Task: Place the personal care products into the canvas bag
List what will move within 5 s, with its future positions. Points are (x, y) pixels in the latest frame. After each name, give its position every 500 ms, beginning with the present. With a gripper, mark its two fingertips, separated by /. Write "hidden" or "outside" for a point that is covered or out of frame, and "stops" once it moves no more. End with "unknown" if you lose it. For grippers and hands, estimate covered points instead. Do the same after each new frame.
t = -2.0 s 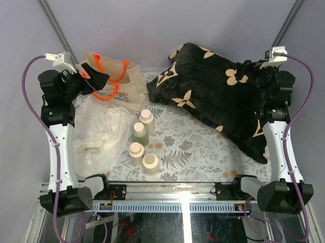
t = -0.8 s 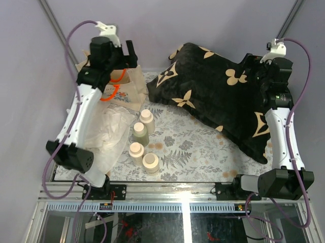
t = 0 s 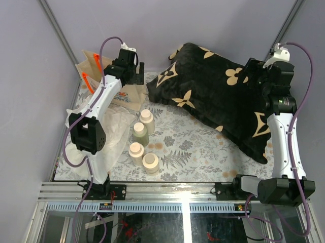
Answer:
canvas bag with orange handles: (114, 82) (115, 82) (121, 77) (140, 84) (166, 92) (175, 111) (176, 116) (176, 116) (176, 116) (176, 116) (176, 113)
robot's left gripper: (120, 80)/(138, 81) (135, 81)/(136, 81) (135, 57)/(136, 57) (147, 54)/(147, 54) (182, 81)/(182, 82) (197, 116)/(197, 117) (194, 111)/(205, 124) (149, 65)/(170, 73) (127, 85)/(147, 89) (139, 94)/(149, 96) (155, 81)/(156, 81)
robot's right gripper: (239, 72)/(259, 77) (240, 74)/(260, 78) (238, 77)/(258, 80) (236, 78)/(256, 81) (237, 82)/(256, 86) (236, 85)/(254, 90) (235, 84)/(254, 89) (219, 77)/(237, 76) (189, 92)/(203, 83) (181, 97)/(194, 88) (177, 98)/(191, 89)

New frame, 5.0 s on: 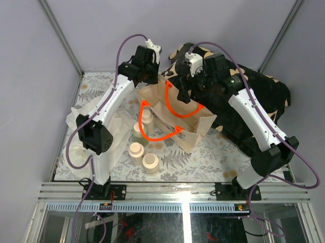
canvas bag with orange handles: (176, 113) (177, 111) (178, 110) (180, 108) (181, 109) stops
robot's left gripper: (155, 80)/(156, 80) (158, 77)/(159, 77) (154, 74)/(164, 76) (141, 75)/(158, 78) (126, 79)/(146, 81) (129, 101)/(148, 103) (137, 115)/(154, 119) (137, 117)/(154, 121) (142, 115)/(156, 118) (141, 117)/(152, 119) (138, 110)/(150, 112)
robot's right gripper: (177, 98)/(191, 89) (177, 105)/(190, 96) (179, 102)/(193, 91) (183, 98)/(196, 88) (175, 96)/(189, 88) (179, 81)/(194, 73) (184, 85)/(200, 77) (185, 87)/(201, 79) stops

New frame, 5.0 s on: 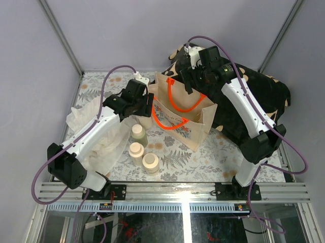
cream bottle: (144, 116) (145, 101) (152, 96) (163, 88) (168, 93) (168, 102) (165, 103) (162, 104) stops
robot's left gripper: (138, 110)/(150, 112) (137, 92)/(150, 94) (139, 82)/(152, 84) (155, 74)/(167, 77) (161, 80)/(172, 83) (164, 94)/(174, 97) (158, 94)/(168, 98) (155, 96)/(165, 99) (154, 89)/(169, 93) (142, 71)/(162, 75) (123, 119)/(143, 119)
robot's right gripper: (186, 89)/(202, 81) (185, 91)/(201, 83) (184, 93)/(200, 85) (186, 93)/(202, 85) (191, 91)/(208, 84) (193, 88)/(210, 82) (193, 89)/(211, 83) (194, 90)/(211, 83) (193, 90)/(210, 85) stops

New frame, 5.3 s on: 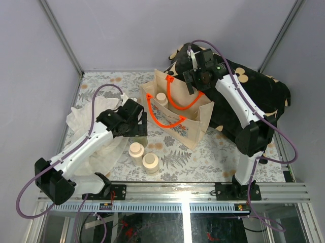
green bottle: (140, 136) (140, 136) (141, 136) (151, 114) (162, 97) (172, 95) (173, 101) hidden hidden (170, 109) (170, 109)
robot's left gripper: (125, 134)/(144, 134) (133, 133)/(151, 134) (135, 135)/(147, 135) (142, 115)/(156, 116) (148, 89)/(162, 90) (164, 89)/(177, 92) (165, 93)/(178, 97) (165, 102)/(177, 107) (164, 107)/(175, 111) (163, 97)/(179, 104) (137, 88)/(159, 90)
robot's right gripper: (191, 92)/(208, 85) (193, 92)/(210, 86) (194, 94)/(212, 88) (195, 95)/(212, 89) (194, 95)/(211, 88) (195, 95)/(212, 89) (198, 97)/(216, 91) stops

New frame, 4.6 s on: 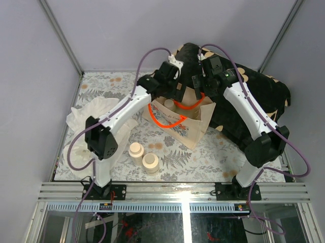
pinkish white bottle: (137, 154) (137, 154) (137, 154) (137, 154) (137, 154) (137, 154) (138, 140) (142, 121) (156, 100) (178, 91) (184, 100)
robot's left gripper: (163, 91)/(180, 97) (129, 101)/(151, 101) (120, 145)/(140, 139) (126, 150)/(145, 142) (125, 155)/(143, 146) (129, 157)/(144, 149) (130, 154)/(142, 148) (132, 120)/(145, 115) (145, 98)/(157, 95) (168, 88)/(180, 87) (180, 93)/(192, 95)
robot's right gripper: (200, 96)/(219, 92) (198, 95)/(216, 90) (197, 94)/(215, 88) (197, 94)/(214, 88) (197, 95)/(215, 89) (197, 95)/(215, 89) (198, 94)/(216, 88) (198, 95)/(215, 89) (197, 94)/(214, 88) (196, 90)/(214, 84) (202, 84)/(222, 79)

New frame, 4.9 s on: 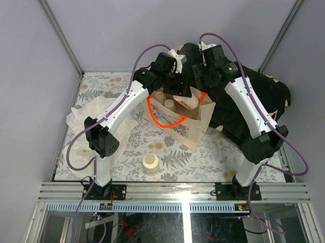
pinkish white bottle: (185, 99) (182, 109) (182, 113) stops
wide cream bottle: (151, 164) (151, 164) (151, 164) (151, 164) (151, 164) (151, 164) (151, 164) (151, 164) (151, 164) (150, 164) (171, 134)
robot's left gripper: (178, 93)/(190, 95) (170, 105)/(182, 109) (168, 109)/(180, 112) (167, 109)/(179, 113) (168, 92)/(186, 98) (143, 90)/(164, 95) (137, 139)/(156, 144) (141, 157)/(159, 164) (142, 161)/(159, 168) (146, 163)/(158, 168) (163, 131)/(176, 136)
robot's right gripper: (202, 85)/(221, 79) (212, 79)/(233, 76) (215, 81)/(236, 78) (215, 82)/(236, 79) (208, 83)/(229, 80) (195, 89)/(213, 84) (190, 94)/(206, 89) (196, 94)/(214, 90) (197, 95)/(215, 91) stops

